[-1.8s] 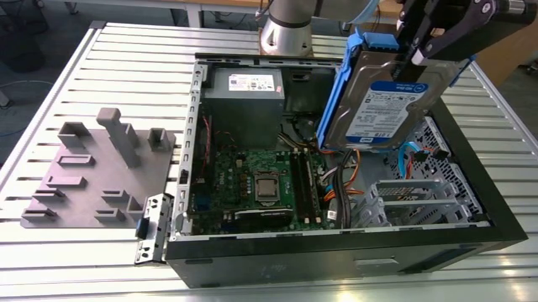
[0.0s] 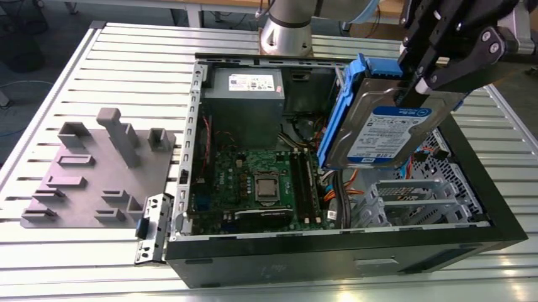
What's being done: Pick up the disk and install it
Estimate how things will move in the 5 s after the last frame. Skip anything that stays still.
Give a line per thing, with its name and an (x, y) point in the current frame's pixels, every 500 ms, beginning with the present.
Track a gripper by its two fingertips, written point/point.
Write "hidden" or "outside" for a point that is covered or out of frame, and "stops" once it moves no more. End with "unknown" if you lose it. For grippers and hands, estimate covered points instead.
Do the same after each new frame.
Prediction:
hard disk in blue caddy: (389, 116) (389, 117) (390, 117) (390, 118) (397, 118) (406, 119) (417, 120) (425, 120) (432, 120) (438, 120) (440, 120)
black two-finger gripper: (408, 106)/(403, 95) (408, 107)/(404, 96) (409, 108)/(405, 97) (409, 109)/(405, 98) (417, 110)/(412, 99) (427, 110)/(423, 99) (440, 111)/(435, 100) (449, 112)/(444, 101) (457, 112)/(452, 101) (465, 112)/(459, 101) (467, 112)/(461, 102)

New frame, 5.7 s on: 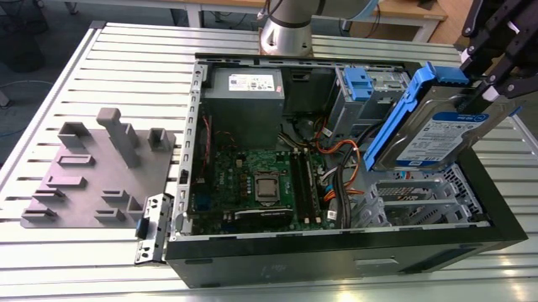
hard disk in blue caddy: (441, 120) (440, 122) (441, 125) (446, 127) (447, 130) (450, 134) (454, 138) (454, 142) (453, 147) (452, 150) (452, 152)
black two-finger gripper: (468, 112)/(462, 102) (465, 115)/(459, 104) (467, 117)/(461, 106) (471, 120)/(465, 109) (472, 124)/(466, 113) (475, 129)/(469, 118) (479, 133)/(473, 122) (480, 138)/(474, 127) (480, 142)/(474, 131) (480, 146)/(474, 135) (479, 148)/(473, 137)

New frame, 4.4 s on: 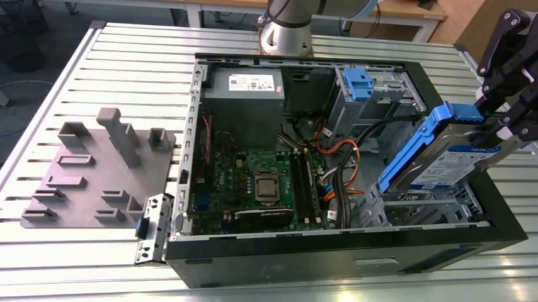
hard disk in blue caddy: (452, 150) (452, 151) (451, 152) (451, 153) (451, 154) (449, 156) (446, 160) (442, 163) (438, 166) (434, 170) (430, 173)
black two-finger gripper: (480, 146)/(474, 135) (479, 148)/(473, 137) (478, 148)/(472, 138) (478, 149)/(472, 138) (478, 151)/(472, 140) (476, 153)/(470, 142) (472, 157)/(466, 146) (466, 161)/(461, 150) (461, 165)/(456, 154) (457, 168)/(452, 157) (452, 171)/(448, 160)

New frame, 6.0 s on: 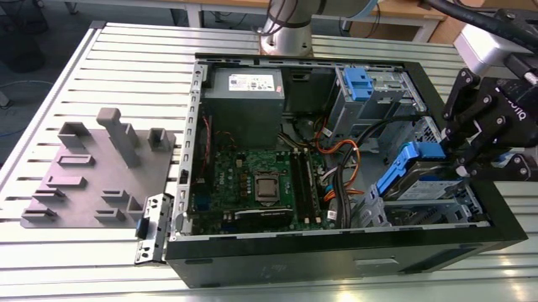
hard disk in blue caddy: (423, 179) (421, 179) (419, 180) (419, 180) (422, 179) (424, 178) (418, 185) (411, 193) (403, 201) (395, 210) (395, 210)
black two-finger gripper: (443, 177)/(439, 167) (441, 179)/(437, 168) (440, 180)/(435, 169) (440, 180)/(435, 169) (442, 180)/(437, 168) (444, 179)/(438, 166) (444, 180)/(436, 163) (443, 181)/(434, 161) (442, 182)/(431, 158) (440, 183)/(428, 156) (440, 182)/(427, 156)

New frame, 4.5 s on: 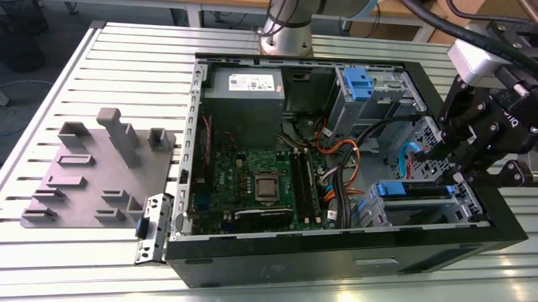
black two-finger gripper: (440, 183)/(428, 156) (440, 182)/(427, 156) (438, 182)/(426, 155) (436, 181)/(423, 155) (434, 181)/(421, 156) (432, 183)/(420, 158) (430, 185)/(418, 160) (429, 186)/(417, 162) stops

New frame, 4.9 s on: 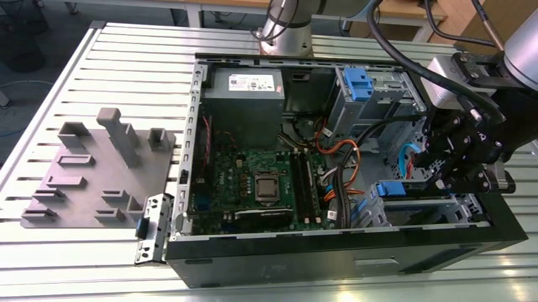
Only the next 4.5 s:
black two-finger gripper: (427, 188)/(415, 164) (427, 188)/(415, 164) (427, 187)/(416, 163) (428, 186)/(416, 162) (429, 185)/(417, 160) (430, 184)/(418, 159) (431, 183)/(419, 158) (430, 180)/(418, 157) (428, 176)/(417, 155) (425, 169)/(416, 147)

